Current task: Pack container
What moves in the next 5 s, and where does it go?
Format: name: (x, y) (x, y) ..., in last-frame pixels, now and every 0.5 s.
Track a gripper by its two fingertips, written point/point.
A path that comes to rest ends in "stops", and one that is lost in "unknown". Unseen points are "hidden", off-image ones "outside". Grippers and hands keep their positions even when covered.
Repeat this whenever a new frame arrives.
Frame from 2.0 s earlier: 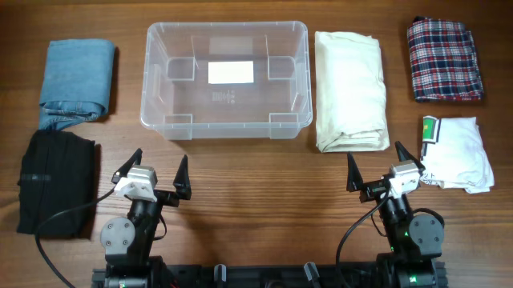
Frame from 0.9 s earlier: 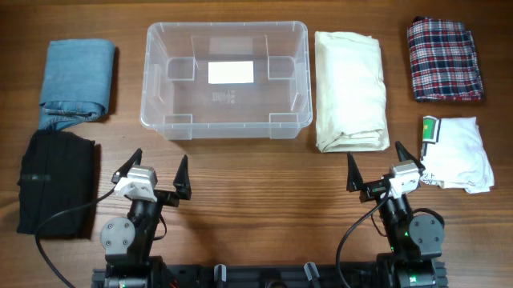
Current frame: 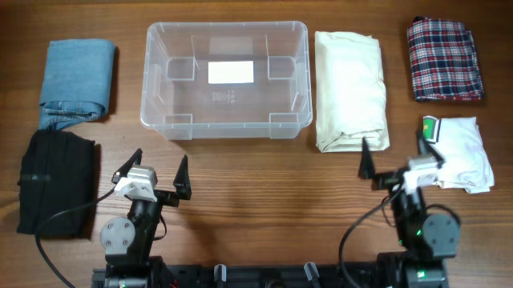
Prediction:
cream folded cloth: (350, 91) (350, 91) (350, 91) (350, 91) (345, 94) (349, 75) (336, 47) (286, 50) (235, 52) (228, 57) (230, 68)
robot's right gripper: (365, 138)/(418, 130) (368, 48)/(399, 41) (365, 76)/(391, 80) (361, 87)/(385, 86) (356, 90)/(357, 90) (394, 47)/(396, 46) (339, 12)/(342, 10) (237, 40)/(238, 37) (220, 44)/(220, 41) (228, 45)/(227, 43) (222, 39)/(223, 9)

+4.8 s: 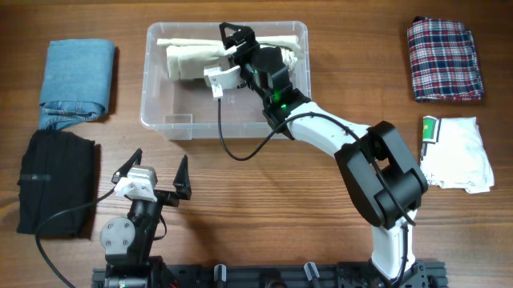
cream folded cloth: (229, 58) (230, 83) (231, 92) stops
plaid folded cloth: (445, 60) (445, 60) (445, 60) (445, 60) (445, 60) (433, 51) (411, 41) (389, 30) (258, 42) (192, 51) (178, 58)
robot's right gripper: (230, 53)/(222, 24) outside outside outside (498, 78)/outside (455, 69)/(476, 85) (443, 73)/(444, 74) (407, 12)/(408, 12) (276, 17)/(278, 15) (181, 35)/(183, 34) (175, 47)/(176, 45)

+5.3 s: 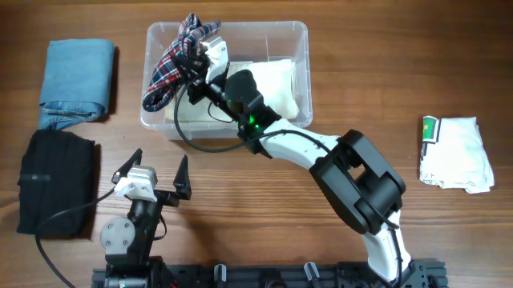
plaid folded cloth: (176, 62) (198, 80) (203, 83) stops
robot's right gripper: (173, 56)/(179, 52) (147, 73)/(180, 47) (224, 61)/(254, 46) (241, 83)/(263, 74) (248, 92)/(259, 87) (229, 98)/(259, 81) (226, 86)/(257, 67) (461, 42)/(498, 76) (470, 139)/(491, 177) (494, 118)/outside (463, 138)/(496, 161)

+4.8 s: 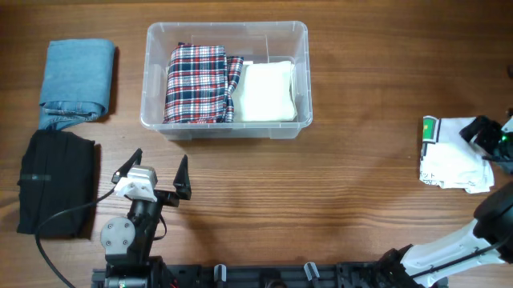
white shirt with green print: (455, 154) (444, 146) (420, 138) (417, 131) (395, 95) (337, 41) (252, 58) (261, 70) (268, 79) stops
robot's right gripper: (471, 132)/(506, 156) (459, 121)/(482, 147) (432, 109)/(457, 128) (439, 122)/(443, 123) (426, 63)/(427, 63) (358, 15)/(359, 16) (267, 41)/(267, 41) (272, 52)/(273, 54) (261, 38)/(281, 41) (275, 83)/(275, 83) (263, 69)/(279, 65)

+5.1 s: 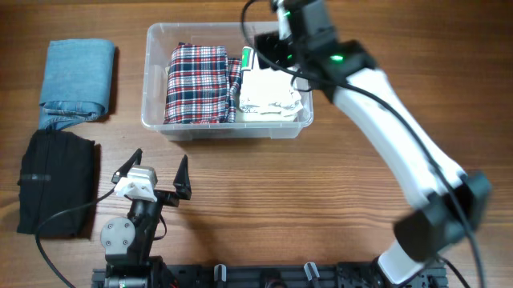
black folded garment: (57, 183) (57, 183) (57, 183) (57, 183) (57, 183) (57, 183) (57, 183) (57, 183) (46, 171) (56, 170) (125, 84)
robot's left gripper: (143, 150)/(186, 156) (143, 150)/(186, 156) (136, 148)/(182, 155) (109, 149)/(161, 145) (72, 159)/(126, 157) (49, 189)/(101, 175) (59, 190)/(107, 188) (47, 192)/(93, 194) (56, 167)/(77, 166) (82, 161)/(83, 161) (99, 69)/(100, 68)
robot's right gripper: (258, 45)/(293, 35) (436, 0)/(478, 26) (475, 3)/outside stops

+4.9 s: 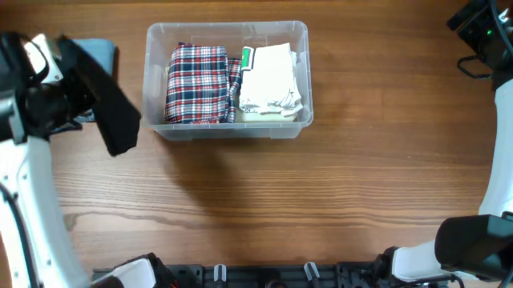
black folded garment: (100, 94) (223, 45) (274, 49) (282, 50) (283, 55) (265, 62) (261, 69) (261, 71) (261, 71) stops
robot's left gripper: (90, 87)/(91, 86) (215, 31)/(216, 32) (273, 30)/(273, 30) (272, 34)/(272, 33) (277, 48)/(284, 42) (241, 47)/(250, 34) (227, 70)/(247, 67) (228, 61)/(253, 63) (245, 36)/(263, 38) (249, 56)/(271, 60) (208, 35)/(254, 41)

